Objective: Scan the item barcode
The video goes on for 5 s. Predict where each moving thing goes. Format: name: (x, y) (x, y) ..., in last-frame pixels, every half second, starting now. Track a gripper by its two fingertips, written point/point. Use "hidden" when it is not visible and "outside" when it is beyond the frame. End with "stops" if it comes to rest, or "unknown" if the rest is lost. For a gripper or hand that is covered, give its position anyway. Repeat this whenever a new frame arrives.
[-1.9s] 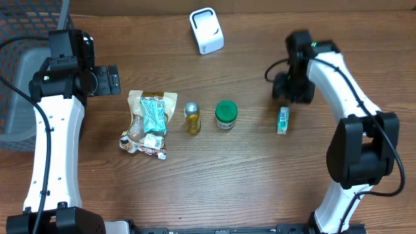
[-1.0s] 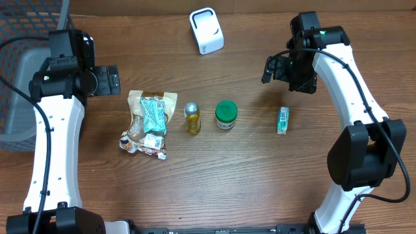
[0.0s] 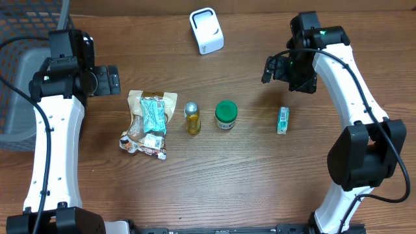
robot's right gripper: (265, 81)/(294, 89) (257, 74)/(285, 83) (255, 71)/(282, 80) (251, 74)/(277, 84) (224, 91)/(254, 97) (213, 100)/(243, 110) (213, 99)/(242, 112) (213, 101)/(242, 115) (213, 101)/(241, 115) (214, 106)/(241, 120) (216, 109)/(242, 124)

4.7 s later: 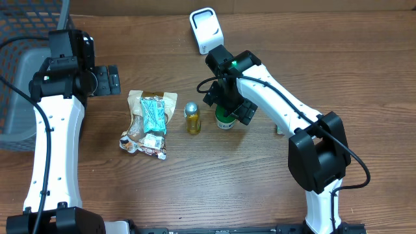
small jar with green lid: (226, 115) (226, 115) (226, 115) (226, 115) (227, 116) (232, 117) (238, 115) (242, 113) stops
robot's right gripper: (214, 106)/(241, 121) (216, 109)/(241, 124) (218, 111)/(239, 123) (217, 108)/(240, 122) (220, 112)/(239, 123) (225, 117)/(243, 120) (239, 109)/(256, 109) (232, 114)/(253, 112) (229, 116)/(254, 114) stops

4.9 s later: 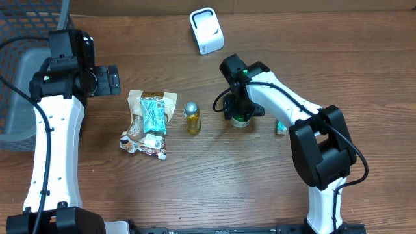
small jar with green lid: (241, 113) (242, 114) (242, 114) (242, 115) (242, 118) (244, 70) (228, 32) (218, 10) hidden (199, 8) hidden
robot's right gripper: (231, 116)/(252, 114) (233, 119)/(253, 117) (234, 118)/(252, 116) (234, 119)/(252, 117) (233, 121)/(252, 119) (232, 70)/(254, 70) (220, 35)/(242, 35) (203, 1)/(223, 1) (192, 1)/(210, 0) (192, 8)/(209, 7) outside

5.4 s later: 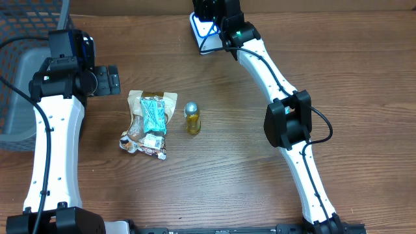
small jar with green lid: hidden hidden (321, 45) (324, 58) (328, 80) (330, 100) (326, 105) stops
robot's right gripper: outside (209, 4)/(226, 5) (294, 21)/(314, 27) (333, 58)/(351, 68) (328, 82)/(346, 91) (320, 97)/(338, 106) (315, 102)/(336, 112) (316, 92)/(343, 104) (290, 61)/(320, 72) (259, 69)/(289, 74) (258, 62)/(288, 66)

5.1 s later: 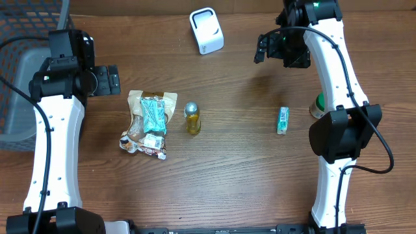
robot's right gripper: (258, 61)/(288, 66) (258, 61)/(288, 66) (258, 61)/(288, 66) (258, 61)/(288, 66) (266, 71)/(290, 75) (276, 69)/(308, 74) (286, 106)/(319, 114) (284, 108)/(317, 116) (284, 107)/(316, 115) (285, 106)/(314, 114) (285, 107)/(301, 111)

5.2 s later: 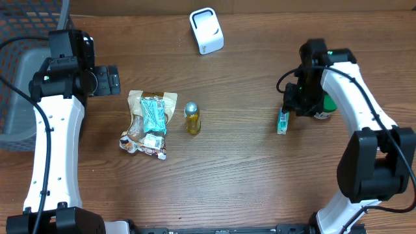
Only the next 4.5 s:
small teal tissue pack: (283, 121) (278, 120) (272, 120) (269, 120) (269, 120) (269, 120) (269, 120) (269, 121) (271, 118) (274, 110)
robot's right gripper: (284, 112)/(294, 115) (269, 118)/(281, 122) (268, 111)/(278, 115) (276, 116)/(283, 119) (272, 117)/(279, 120) (274, 118)/(279, 120) (274, 120)/(276, 121) (275, 121)/(275, 121) (278, 118)/(278, 118) (278, 101)/(278, 101)

